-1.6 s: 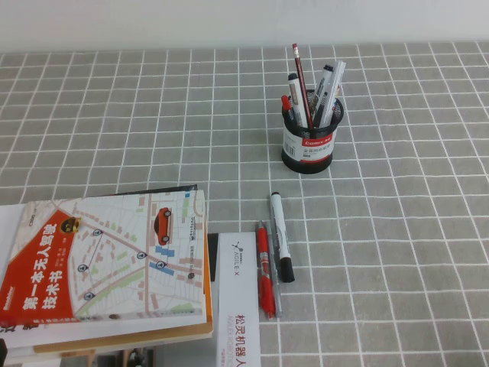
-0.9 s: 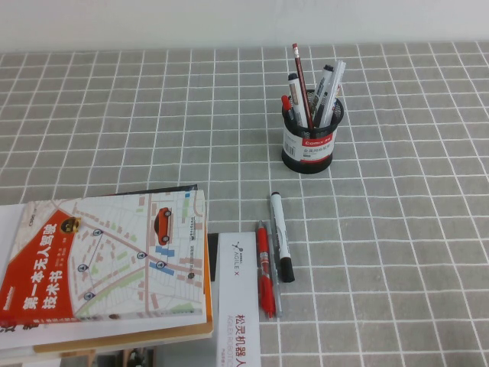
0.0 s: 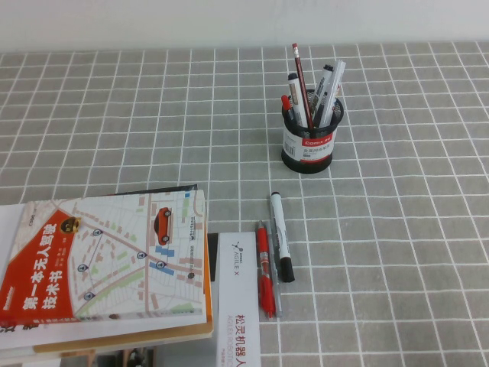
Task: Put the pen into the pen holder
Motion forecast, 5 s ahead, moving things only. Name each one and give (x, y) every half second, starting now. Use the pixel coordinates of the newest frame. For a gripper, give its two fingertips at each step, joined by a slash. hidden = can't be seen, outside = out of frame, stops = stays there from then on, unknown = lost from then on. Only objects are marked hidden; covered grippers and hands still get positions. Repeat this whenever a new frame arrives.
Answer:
white marker with black cap: (282, 237) (282, 237) (282, 237) (282, 237) (282, 237) (282, 237) (282, 237) (283, 227) (285, 201) (301, 95) (331, 39)
robot's right gripper: outside outside (444, 250)/(444, 250) (310, 210)/(310, 210) (296, 222)/(296, 222) (280, 208)/(280, 208) (279, 226)/(292, 220) (282, 239)/(298, 233) (277, 201)/(285, 198) (297, 100)/(306, 97) (340, 8)/(347, 8)

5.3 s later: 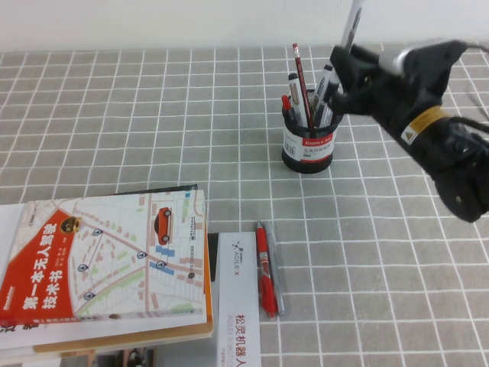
white marker with black cap: (343, 50) (329, 107) (334, 112) stops
robot's right gripper: (336, 54)/(343, 52) (324, 77)/(342, 72) (342, 17)/(343, 17) outside outside outside outside outside outside outside outside

